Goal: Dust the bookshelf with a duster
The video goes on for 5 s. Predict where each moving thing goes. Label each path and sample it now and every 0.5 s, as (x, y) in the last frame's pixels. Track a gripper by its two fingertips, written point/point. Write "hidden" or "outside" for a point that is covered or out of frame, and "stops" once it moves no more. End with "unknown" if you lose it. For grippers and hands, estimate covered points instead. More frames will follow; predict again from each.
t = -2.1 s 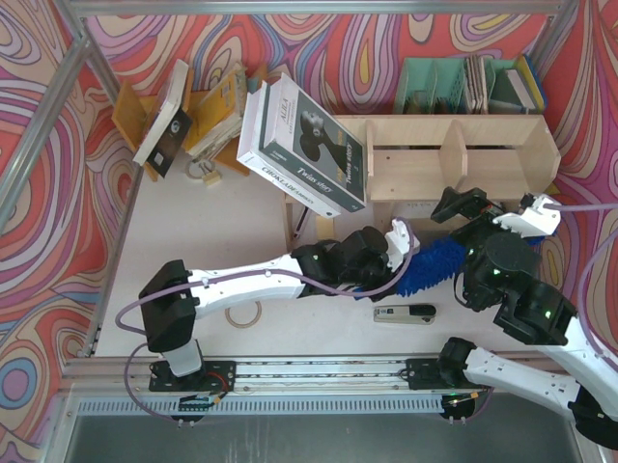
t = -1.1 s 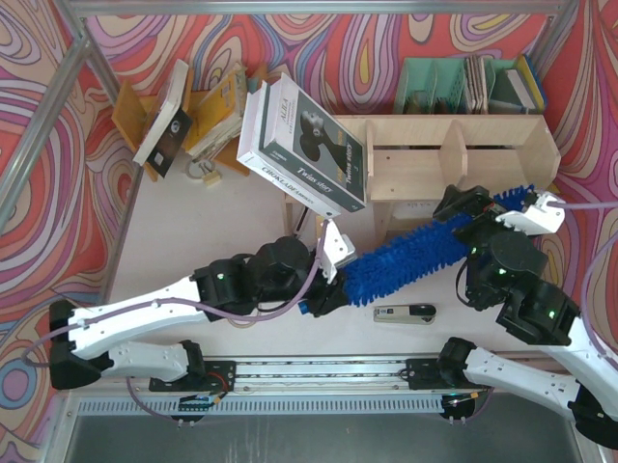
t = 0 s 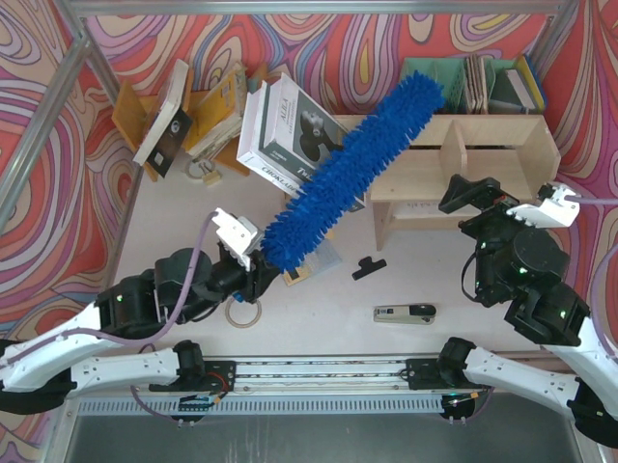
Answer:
blue fluffy duster: (348, 177) (334, 162) (339, 166) (344, 171) (345, 165) (343, 152) (333, 137) (360, 155) (389, 175) (412, 183) (435, 191)
robot's left gripper: (278, 258)/(286, 266) (270, 249)/(279, 256) (281, 250)/(290, 257) (268, 239)/(277, 246) (295, 256)/(304, 263) (297, 237)/(306, 245) (269, 233)/(278, 240) (284, 249)/(293, 256) (309, 252)/(317, 260) (336, 263)/(343, 272) (347, 265)/(353, 274)
robot's right gripper: (457, 176)/(494, 197) (454, 177)/(490, 198) (452, 179)/(488, 199) (454, 180)/(490, 201) (454, 181)/(489, 202) (455, 184)/(490, 205) (454, 186)/(489, 206) (449, 185)/(485, 206) (434, 183)/(470, 200) (404, 182)/(435, 192) (404, 189)/(418, 197)

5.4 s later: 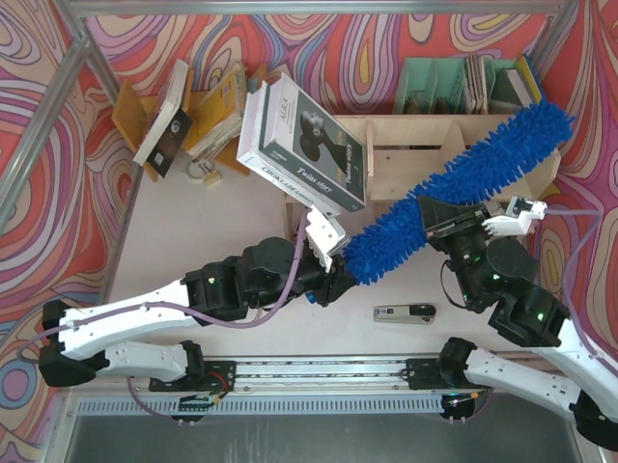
blue fluffy duster: (451, 197) (459, 226) (448, 249) (412, 263) (400, 268) (395, 270) (388, 270) stops
robot's left gripper: (356, 269)/(363, 278) (315, 232)/(348, 258) (270, 221)/(307, 240) (244, 213)/(286, 224) (235, 216)/(278, 222) (232, 218)/(275, 222) (231, 217)/(274, 220) (212, 216)/(254, 210) (197, 229)/(234, 219) (178, 239)/(211, 230) (174, 238)/(206, 229)
robot's right gripper: (421, 196)/(424, 199) (448, 220)/(450, 225) (433, 242)/(434, 247) (401, 255)/(402, 260) (390, 262)/(391, 267) (386, 264)/(387, 269) (385, 258)/(388, 276) (389, 236)/(403, 263) (399, 237)/(431, 249) (411, 237)/(444, 246) (408, 237)/(441, 241)

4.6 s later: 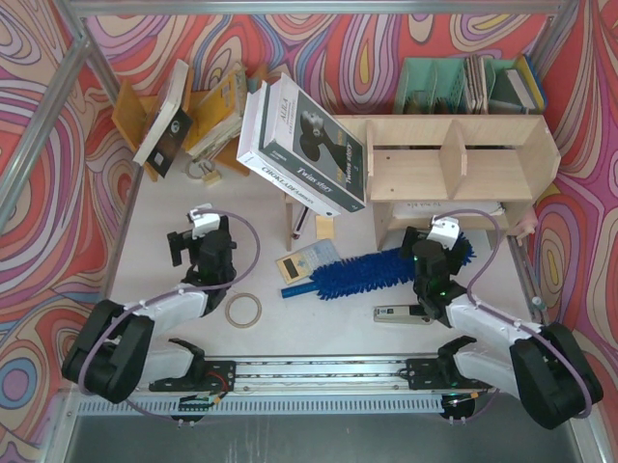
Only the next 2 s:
robot's right gripper: (414, 238)/(446, 246) (409, 234)/(442, 238) (405, 227)/(437, 227) (399, 229)/(430, 228) (400, 229)/(431, 228)

